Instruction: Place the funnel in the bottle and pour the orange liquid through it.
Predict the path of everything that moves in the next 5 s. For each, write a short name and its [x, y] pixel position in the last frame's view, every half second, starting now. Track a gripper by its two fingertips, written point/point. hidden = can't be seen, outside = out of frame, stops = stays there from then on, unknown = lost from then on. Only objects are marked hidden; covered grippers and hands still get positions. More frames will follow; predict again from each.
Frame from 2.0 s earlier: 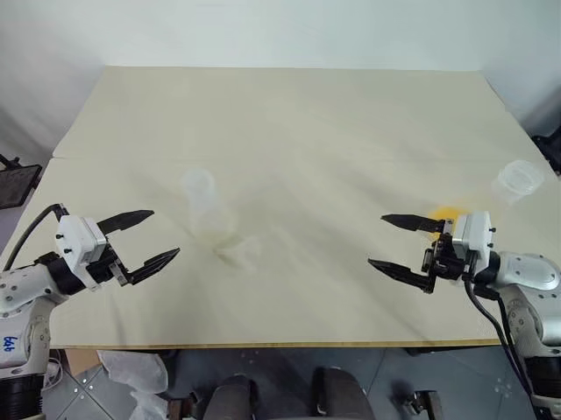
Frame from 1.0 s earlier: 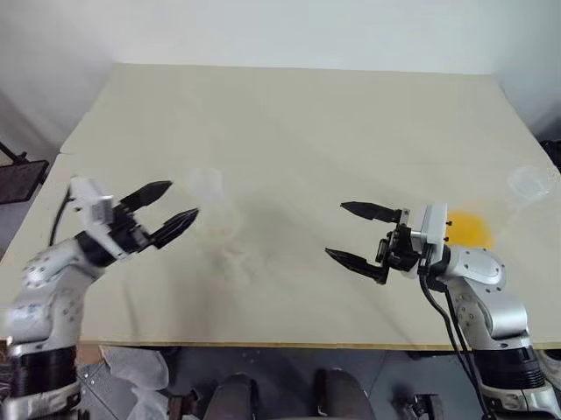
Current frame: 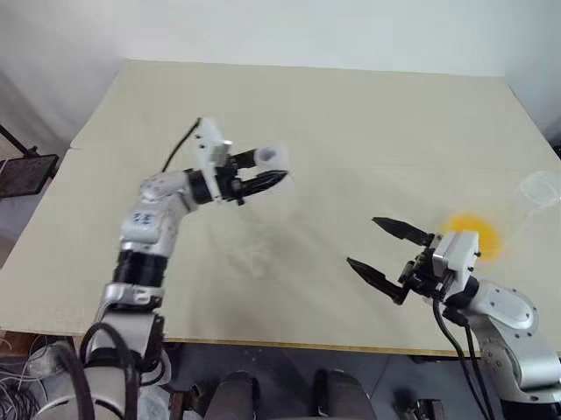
small translucent conical bottle: [273, 186] [292, 193] [293, 196] stops
clear plastic funnel: [244, 256] [244, 256] [244, 256] [244, 256] [244, 256] [244, 256] [244, 256] [228, 246] [231, 213] [246, 179] [266, 171]
left gripper: [273, 150]/[288, 172] [290, 158]/[302, 185] [279, 159]/[293, 191] [255, 169]/[270, 203] [186, 220]/[211, 248] [166, 255]/[196, 283] [232, 243]/[262, 266] [217, 243]/[237, 254] [219, 213]/[229, 219] [225, 177]/[231, 181] [249, 163]/[252, 165]
right gripper: [372, 219]/[346, 257] [375, 217]/[348, 256] [376, 215]/[347, 253] [374, 211]/[345, 249] [348, 217]/[331, 261] [340, 228]/[333, 273] [359, 235]/[350, 278] [357, 235]/[344, 278] [369, 232]/[351, 273] [384, 229]/[360, 269] [398, 227]/[366, 262]

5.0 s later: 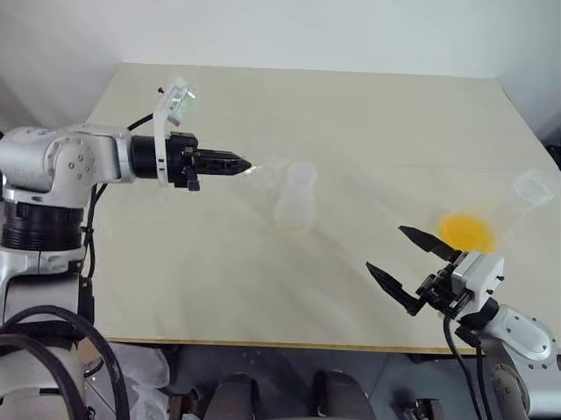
clear plastic funnel: [266, 171] [275, 171] [282, 171] [290, 169] [293, 167] [296, 165] [303, 166] [295, 165] stops
left gripper: [249, 163]/[252, 165] [256, 165]/[259, 168] [263, 168]/[265, 171] [271, 168]/[273, 171] [265, 145]/[272, 158] [259, 122]/[270, 146] [226, 184]/[242, 220] [252, 188]/[264, 230] [257, 195]/[268, 239] [252, 193]/[265, 236] [250, 186]/[265, 230]
right gripper: [398, 227]/[366, 262] [389, 228]/[357, 262] [390, 220]/[355, 254] [394, 208]/[357, 242] [393, 207]/[355, 241] [391, 207]/[353, 240] [479, 220]/[430, 243] [559, 255]/[508, 260] [540, 199]/[495, 199] [529, 179]/[482, 179] [522, 178]/[486, 177]

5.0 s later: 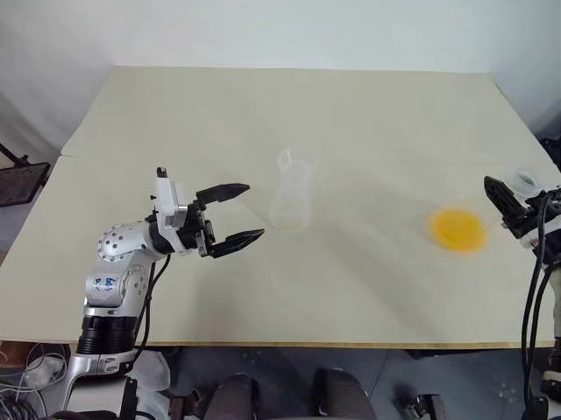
large clear bottle for orange liquid: [486, 209] [418, 146] [376, 130] [361, 107] [354, 95] [352, 92] [351, 90] [350, 87] [353, 82] [352, 74] [346, 75]
left gripper: [250, 186]/[265, 230] [239, 178]/[257, 220] [232, 182]/[252, 220] [231, 184]/[251, 221] [233, 183]/[254, 220] [234, 183]/[255, 219] [235, 182]/[257, 219] stops
right gripper: [522, 178]/[486, 177] [434, 110]/[394, 125] [359, 120]/[345, 108] [327, 116]/[320, 95] [316, 114]/[309, 95] [312, 114]/[304, 96] [309, 118]/[301, 101] [308, 117]/[299, 99] [310, 114]/[302, 95] [308, 108]/[300, 89] [302, 109]/[292, 92]

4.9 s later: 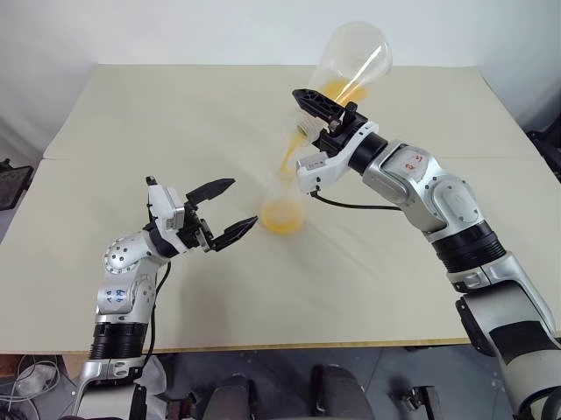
large clear bottle for orange liquid: [346, 75] [346, 73] [348, 75] [349, 77] [350, 76] [348, 73] [345, 67] [347, 75] [364, 87] [459, 168] [476, 206]
right gripper: [302, 109]/[292, 92] [302, 109]/[292, 91] [303, 110]/[294, 92] [304, 111]/[296, 93] [304, 110]/[296, 92] [303, 110]/[295, 91] [299, 107]/[291, 89] [307, 106]/[298, 87] [356, 54]/[328, 77] [488, 129]/[452, 137] [529, 174]/[479, 176]

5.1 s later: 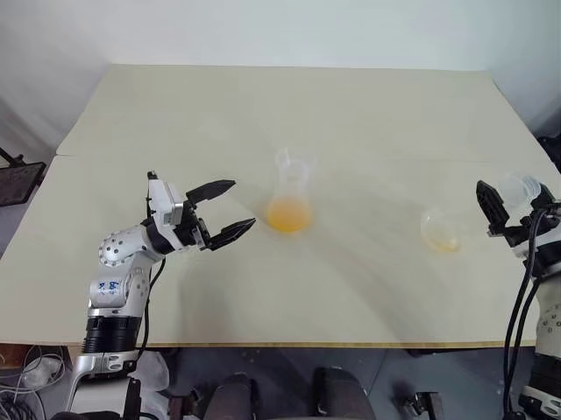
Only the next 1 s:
left gripper: [236, 182]/[256, 219] [237, 181]/[255, 218] [221, 182]/[240, 220]
right gripper: [532, 179]/[479, 181] [559, 149]/[515, 149] [444, 131]/[408, 176]

